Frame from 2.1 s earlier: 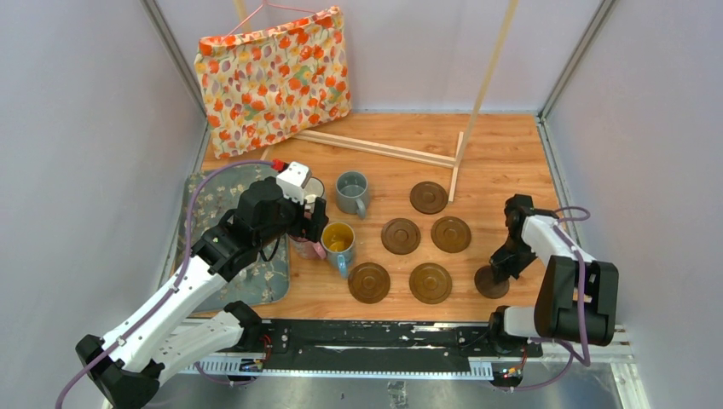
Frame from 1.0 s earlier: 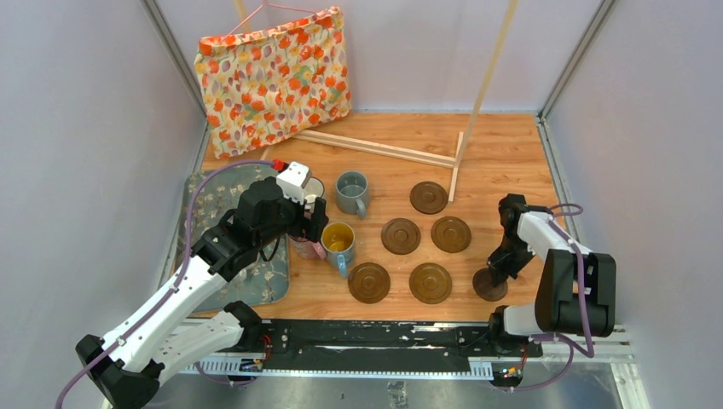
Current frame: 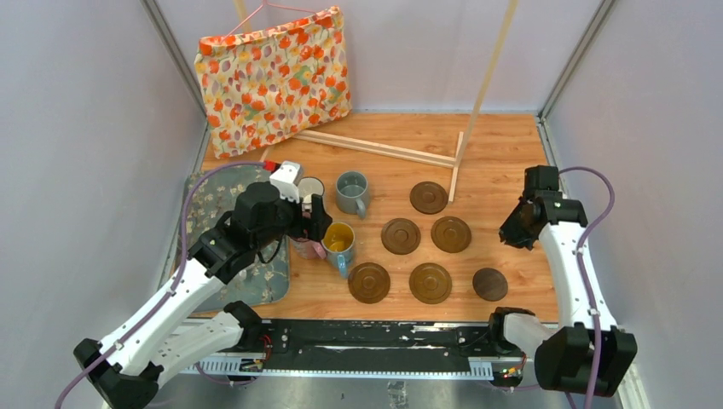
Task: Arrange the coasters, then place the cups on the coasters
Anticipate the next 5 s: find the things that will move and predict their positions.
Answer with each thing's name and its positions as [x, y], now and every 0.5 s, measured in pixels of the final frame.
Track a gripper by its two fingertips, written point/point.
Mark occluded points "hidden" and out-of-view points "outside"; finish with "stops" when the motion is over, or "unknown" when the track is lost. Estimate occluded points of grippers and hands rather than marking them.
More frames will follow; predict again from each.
robot's left gripper: [300, 209]/[331, 218] [308, 241]/[340, 245] [321, 263]/[354, 265] [318, 264]/[352, 264] [307, 261]/[342, 260] [317, 266]/[352, 267] [328, 267]/[358, 268] [324, 262]/[338, 261] [326, 258]/[337, 258] [329, 254]/[336, 255] [329, 249]/[335, 251]
robot's right gripper: [504, 239]/[507, 241] [477, 206]/[502, 218] [471, 193]/[497, 203] [472, 191]/[497, 200] [472, 192]/[496, 202] [471, 191]/[496, 201] [471, 193]/[492, 203] [473, 194]/[493, 204] stops

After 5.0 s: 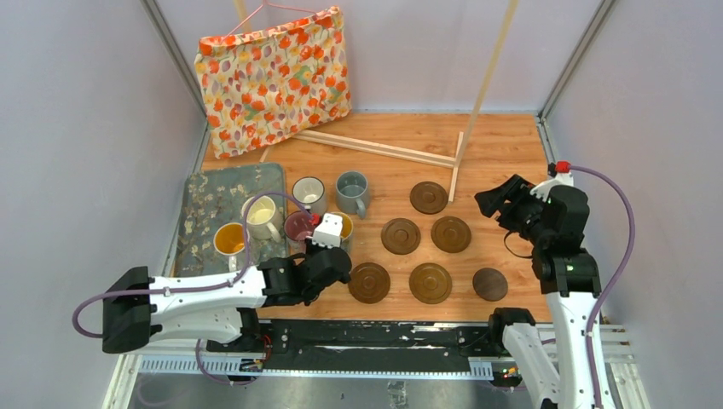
blue mug with yellow inside: [338, 233] [357, 222] [394, 208] [428, 193] [439, 187] stops
robot's left gripper: [329, 248]/[335, 250] [339, 239]/[345, 242] [387, 220]/[392, 223] [421, 199]/[426, 203] [428, 193]/[433, 196] [423, 190]/[428, 193] [425, 190]/[430, 192] [423, 190]/[432, 194] [408, 172]/[436, 185] [361, 197]/[393, 205] [341, 206]/[374, 206]
robot's right gripper: [478, 194]/[498, 204] [478, 194]/[499, 204] [480, 200]/[502, 208] [485, 208]/[509, 215] [488, 210]/[511, 217] [487, 211]/[511, 219] [488, 211]/[512, 219] [488, 211]/[512, 219] [485, 209]/[517, 220] [489, 210]/[523, 221] [489, 211]/[523, 222]

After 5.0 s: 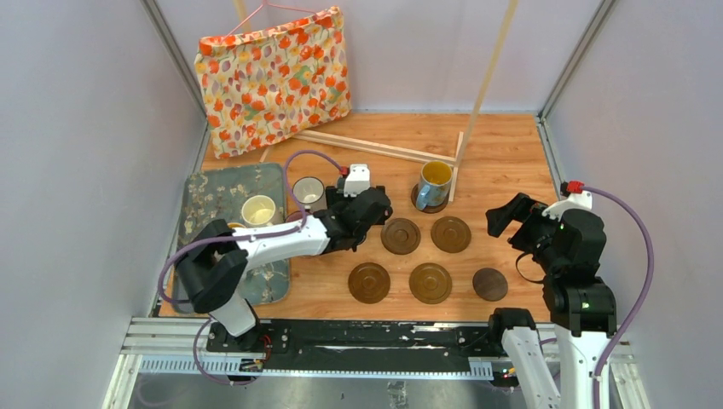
grey mug: [352, 192] [352, 192] [352, 192] [352, 192] [352, 195] [365, 204] [384, 215] [399, 232] [412, 233] [441, 234] [456, 231]
robot's left gripper: [341, 205]/[374, 205] [341, 206]/[368, 202] [340, 207]/[361, 203] [348, 205]/[356, 205] [348, 208]/[352, 208] [348, 213]/[353, 214] [371, 227]/[375, 229] [385, 244]/[389, 247] [397, 243]/[400, 246] [424, 241]/[428, 245] [441, 239]/[444, 243]
robot's right gripper: [489, 211]/[523, 222] [489, 211]/[523, 222] [489, 211]/[522, 222] [489, 211]/[522, 222] [489, 210]/[522, 221] [486, 208]/[519, 219] [485, 206]/[517, 217] [485, 206]/[517, 217] [485, 206]/[518, 217] [488, 207]/[521, 218] [511, 211]/[545, 228]

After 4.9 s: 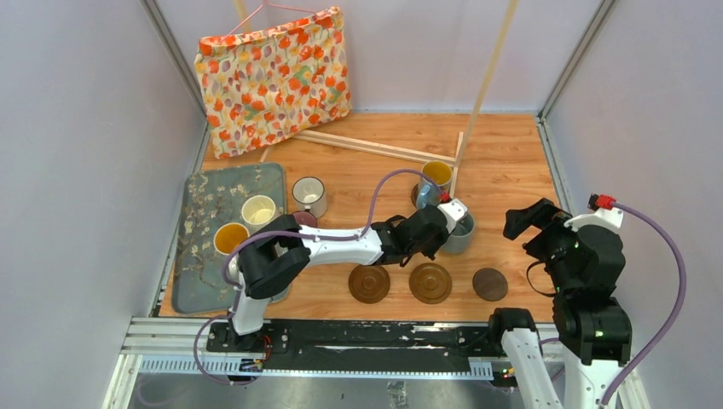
robot's left gripper: [440, 239]/[443, 242] [440, 238]/[443, 242] [442, 236]/[446, 240] [441, 235]/[444, 238] [442, 236]/[445, 240] [438, 228]/[452, 242] [418, 210]/[444, 231] [341, 219]/[376, 225] [306, 242]/[342, 238] [304, 256]/[335, 242] [305, 244]/[311, 240]
robot's right gripper: [510, 211]/[545, 228] [510, 213]/[545, 230] [510, 213]/[545, 230] [509, 213]/[544, 230] [509, 213]/[544, 230] [508, 213]/[542, 230] [497, 211]/[531, 226] [486, 208]/[519, 221] [484, 217]/[518, 229] [476, 223]/[510, 232] [477, 220]/[512, 228]

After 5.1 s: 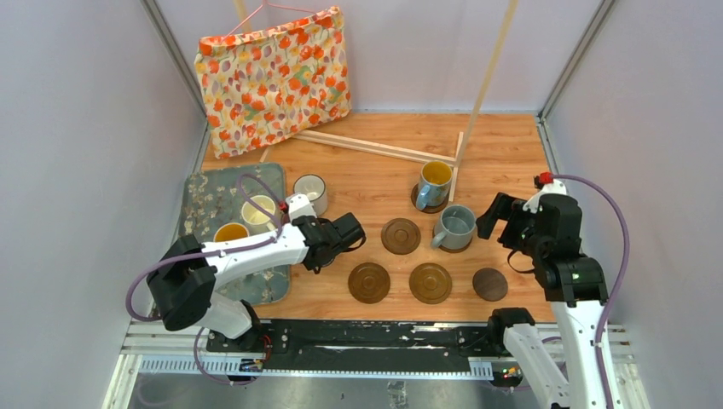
pink mug: hidden hidden hidden [356, 226] [391, 223] [404, 229] stops
robot's left gripper: [307, 242]/[311, 240] [309, 243]/[314, 241] [313, 247]/[318, 246] [352, 239]/[357, 240] [383, 232]/[387, 235] [393, 238]/[397, 241] [393, 235]/[397, 238] [394, 237]/[398, 239] [391, 235]/[398, 239] [382, 221]/[405, 236] [356, 211]/[387, 225]
robot's right gripper: [479, 220]/[514, 228] [479, 213]/[514, 223] [478, 202]/[512, 212] [480, 199]/[515, 209] stops

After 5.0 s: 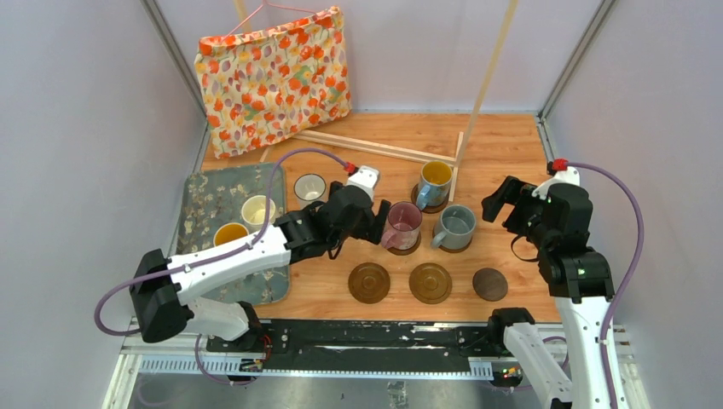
white mug with dark rim: [311, 194] [311, 194] [311, 194] [311, 194] [313, 191] [314, 188] [312, 182] [319, 168] [343, 154] [395, 161] [435, 184]
robot's left gripper: [351, 210]/[383, 223] [300, 213]/[334, 212] [300, 212]/[320, 209] [309, 211]/[316, 210] [315, 207]/[319, 206] [313, 204]/[316, 203] [311, 199]/[314, 199] [315, 188]/[319, 188] [333, 173]/[337, 174] [380, 176]/[384, 178] [445, 227]/[447, 230]
robot's right gripper: [485, 200]/[520, 210] [486, 198]/[522, 208] [488, 199]/[524, 209] [488, 200]/[525, 209] [490, 197]/[526, 206] [489, 197]/[526, 206] [488, 196]/[524, 206] [489, 193]/[525, 203] [501, 186]/[538, 197] [542, 185]/[583, 198] [573, 198]/[614, 214]

